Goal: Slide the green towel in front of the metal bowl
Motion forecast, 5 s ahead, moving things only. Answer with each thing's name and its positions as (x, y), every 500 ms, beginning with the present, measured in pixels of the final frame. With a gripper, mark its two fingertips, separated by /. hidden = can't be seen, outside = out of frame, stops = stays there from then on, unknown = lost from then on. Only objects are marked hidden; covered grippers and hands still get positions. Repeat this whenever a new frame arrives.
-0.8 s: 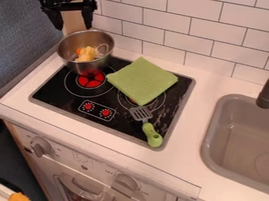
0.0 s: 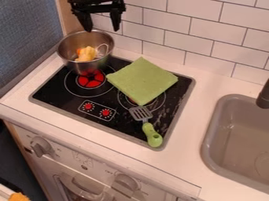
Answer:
green towel: (142, 81) (142, 81) (142, 81) (141, 82) (136, 83) (125, 87) (113, 90) (101, 93) (83, 92) (65, 91) (48, 90)
black robot gripper: (89, 31)/(116, 31) (118, 49)/(145, 52) (129, 70)/(156, 76) (126, 78)/(152, 84) (120, 84)/(145, 90) (107, 89)/(134, 93) (95, 94)/(122, 96) (82, 98)/(110, 98) (64, 96)/(92, 94) (45, 94)/(74, 90) (26, 91)/(56, 85)

